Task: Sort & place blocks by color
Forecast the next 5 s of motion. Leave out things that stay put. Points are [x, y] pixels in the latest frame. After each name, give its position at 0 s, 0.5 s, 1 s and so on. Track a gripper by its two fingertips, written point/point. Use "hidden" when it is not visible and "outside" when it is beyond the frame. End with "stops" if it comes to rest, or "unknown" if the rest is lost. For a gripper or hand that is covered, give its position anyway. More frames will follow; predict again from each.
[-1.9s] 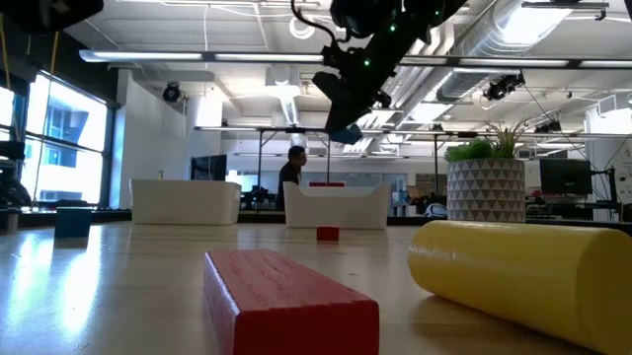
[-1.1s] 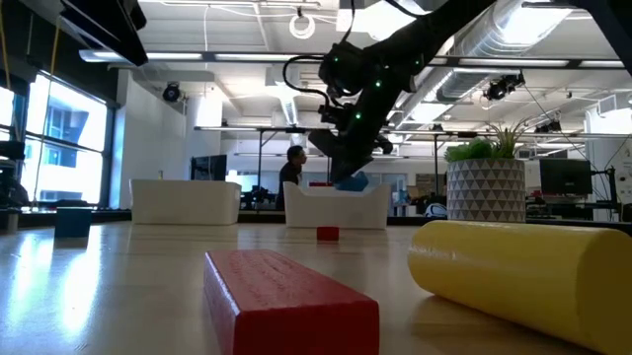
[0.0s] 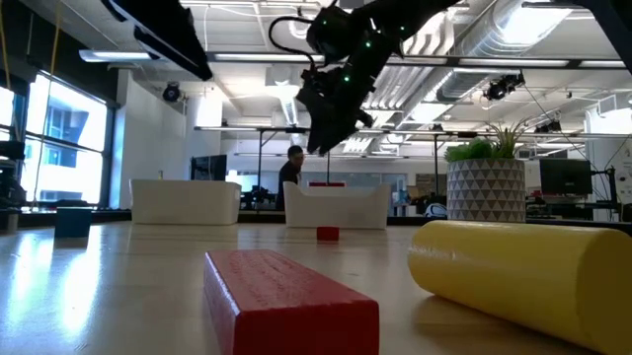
red rectangular block: [328, 234] [328, 234] [328, 234] [328, 234] [328, 234] [328, 234] [328, 234] [328, 234] [327, 234] [324, 234] [324, 210]
robot's left gripper: [210, 79]/[205, 68] [244, 88]/[238, 88] [252, 99]/[245, 95] [242, 106]/[245, 96] [241, 107]/[248, 98] [174, 134]/[184, 132] [160, 131]/[168, 127] [161, 130]/[169, 126] [162, 130]/[170, 126] stops
robot's right gripper: [310, 152]/[320, 153] [316, 135]/[327, 136] [350, 151]/[360, 149] [363, 155]/[369, 155] [372, 151]/[364, 151] [361, 143]/[343, 142] [349, 175]/[325, 171] [342, 212]/[317, 206] [338, 233]/[314, 227] [336, 241]/[322, 237] [338, 225]/[331, 223]

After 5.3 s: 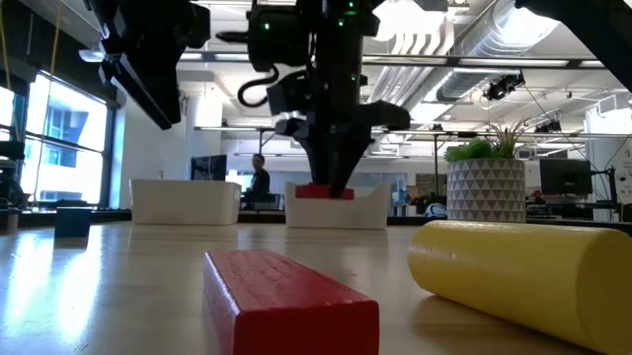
red rectangular block: [325, 192] [342, 174] [365, 124] [393, 112] [377, 104] [340, 75] [324, 65] [323, 64] [321, 69] [303, 71] [201, 63]
robot's left gripper: [169, 129]/[177, 124] [188, 126]/[194, 121] [222, 124]/[229, 117] [268, 102]/[277, 85] [294, 85]/[303, 65] [305, 73]/[315, 54] [308, 71]/[317, 54] [312, 64]/[319, 52] [309, 68]/[312, 63] [295, 73]/[297, 69] [216, 55]/[217, 48]
robot's right gripper: [334, 198]/[327, 197] [351, 178]/[343, 177] [372, 127]/[366, 127] [397, 117]/[392, 116] [380, 110]/[378, 107] [341, 82]/[341, 79] [323, 67]/[324, 65] [321, 66]/[322, 63] [322, 69]/[324, 65] [319, 72]/[322, 70] [317, 68]/[319, 71]

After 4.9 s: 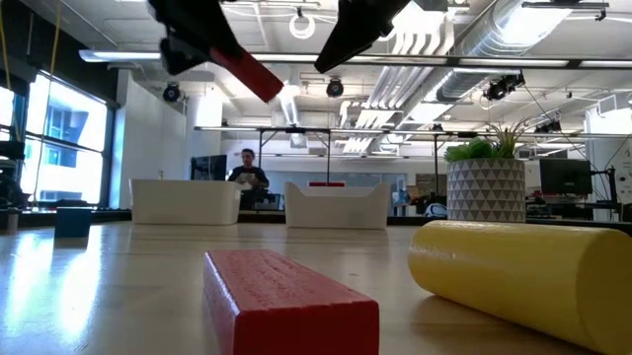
red rectangular block: [245, 72] [25, 28] hidden hidden hidden hidden hidden hidden hidden hidden hidden
robot's left gripper: [238, 69]/[239, 63] [22, 17]/[11, 1] outside outside outside outside outside [108, 63]/[97, 41] [142, 74]/[139, 57] [149, 72]/[146, 56] [151, 72]/[149, 55]
robot's right gripper: [317, 69]/[319, 71] [326, 64]/[324, 74] [337, 69]/[336, 82] [371, 43]/[364, 67] outside/[439, 40] outside/[449, 25] outside outside outside/[400, 55] [445, 127]/[462, 177] [463, 213]/[484, 249]

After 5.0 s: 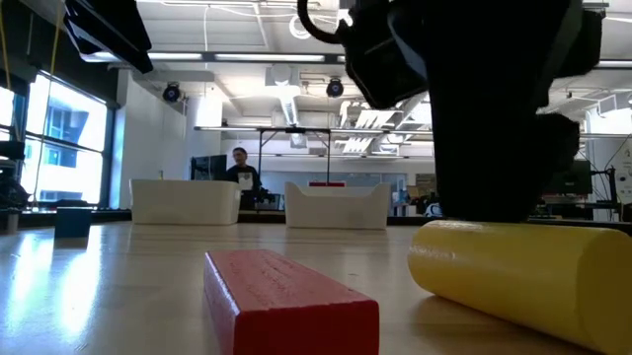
yellow cylinder: [531, 280] [549, 269] [516, 242] [372, 158] [326, 87] [325, 46] hidden hidden hidden hidden [297, 9]
robot's left gripper: [151, 72]/[149, 55] [152, 71]/[150, 55] [152, 71]/[150, 55] [153, 70]/[150, 54] [170, 81]/[168, 65] [231, 86]/[239, 76] [297, 36]/[304, 15] outside outside outside [308, 13]/[312, 6]
robot's right gripper: [463, 221]/[485, 254] [478, 299]/[501, 306] [483, 303]/[488, 304] [334, 156]/[342, 168] [298, 80]/[302, 94] [302, 41]/[302, 52] outside outside outside outside outside

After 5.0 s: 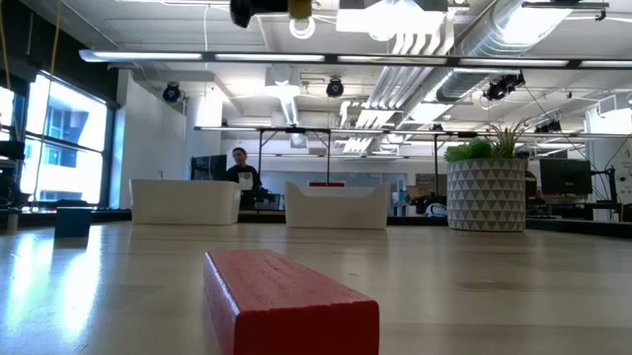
yellow cylinder: [300, 3] [248, 89] [217, 136] [207, 170] hidden hidden hidden hidden hidden hidden hidden
robot's left gripper: [311, 5]/outside [249, 107]/[254, 108] [216, 144]/[223, 144] [205, 176]/[212, 175] [196, 179]/[208, 180] [188, 159]/[201, 156] [166, 152]/[175, 147] [126, 151]/[130, 146] [85, 188]/[93, 188] [69, 211]/[75, 211] [78, 224]/[84, 225]
robot's right gripper: outside outside/[316, 3] outside/[319, 8] outside/[319, 8] outside/[321, 8] outside outside stops

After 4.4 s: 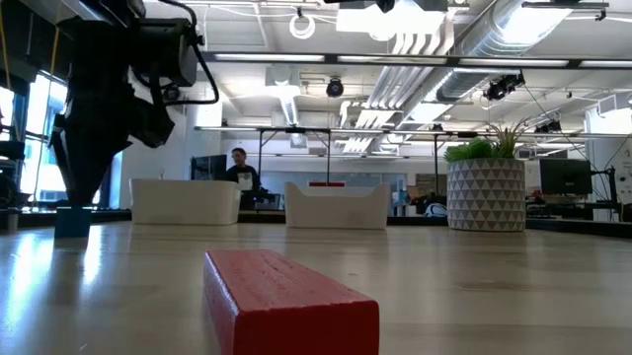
blue cube: [73, 223] [74, 223] [76, 223] [150, 155] [243, 71] [301, 14] [304, 3] hidden hidden hidden hidden
robot's left gripper: [79, 206]/[86, 205] [80, 224]/[87, 225] [75, 224]/[76, 224] [153, 202]/[155, 192] [275, 84]/[274, 64] [307, 19]/outside [309, 10]/outside outside outside outside outside
robot's right gripper: outside outside outside/[324, 0] outside outside outside outside outside outside outside outside

